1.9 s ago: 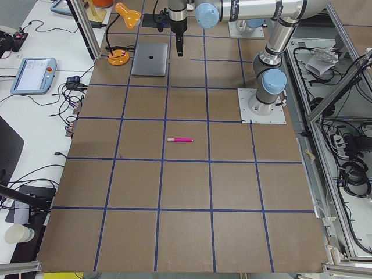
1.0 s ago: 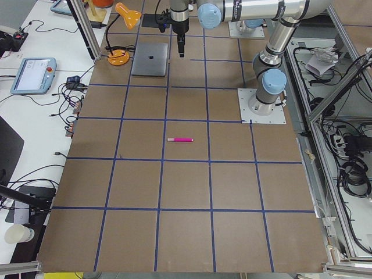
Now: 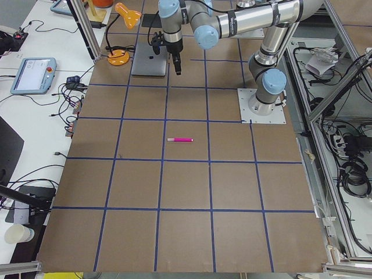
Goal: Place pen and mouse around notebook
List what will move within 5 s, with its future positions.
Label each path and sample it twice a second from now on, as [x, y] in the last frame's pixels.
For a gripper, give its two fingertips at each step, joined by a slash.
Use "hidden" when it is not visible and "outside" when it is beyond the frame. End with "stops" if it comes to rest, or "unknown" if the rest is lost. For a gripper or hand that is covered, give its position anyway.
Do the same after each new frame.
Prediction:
pink pen: [180, 140] [180, 140] [180, 140] [180, 140] [180, 140] [180, 140] [180, 140] [180, 139] [177, 134] [174, 120] [171, 95]
white computer mouse: hidden hidden [186, 8] [186, 8] [186, 8] [175, 9] [163, 10] [153, 11] [153, 16] stops
robot's left gripper: [179, 75]/[177, 63] [177, 104]/[175, 90] [175, 128]/[175, 113] [175, 138]/[175, 124] [174, 144]/[174, 129] [174, 144]/[175, 132] [176, 142]/[176, 138] [176, 141]/[176, 139] [175, 142]/[174, 139] [168, 123]/[167, 121] [168, 99]/[166, 98]
robot's right gripper: outside [184, 8]/[183, 1] [185, 10]/[184, 3] [185, 11]/[184, 4] [185, 11]/[185, 6] [182, 8]/[182, 3] [163, 2]/outside [152, 15]/[152, 10] [152, 20]/[152, 15] [151, 15]/[151, 7] outside

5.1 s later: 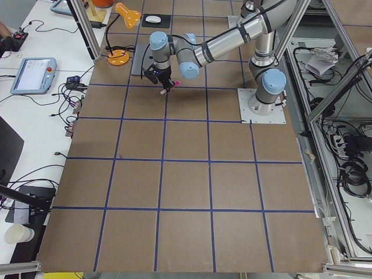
pink pen: [170, 87] [171, 74] [172, 60] [174, 58] [176, 56] [178, 57] [179, 58] stops
robot's left gripper: [168, 93]/[166, 91] [171, 76]/[168, 75] [173, 63]/[171, 63] [177, 60]/[174, 59] [178, 59]/[176, 58] [180, 61]/[177, 60] [180, 60]/[178, 60] [182, 60]/[177, 59] [181, 59]/[171, 56] [173, 60]/[163, 53] [168, 60]/[161, 49]

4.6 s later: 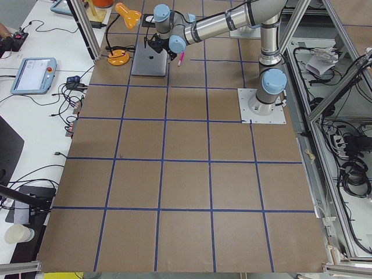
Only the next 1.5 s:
robot's left gripper: [172, 60]/[162, 52] [168, 61]/[162, 50] [167, 62]/[168, 51] [171, 57]/[173, 45]

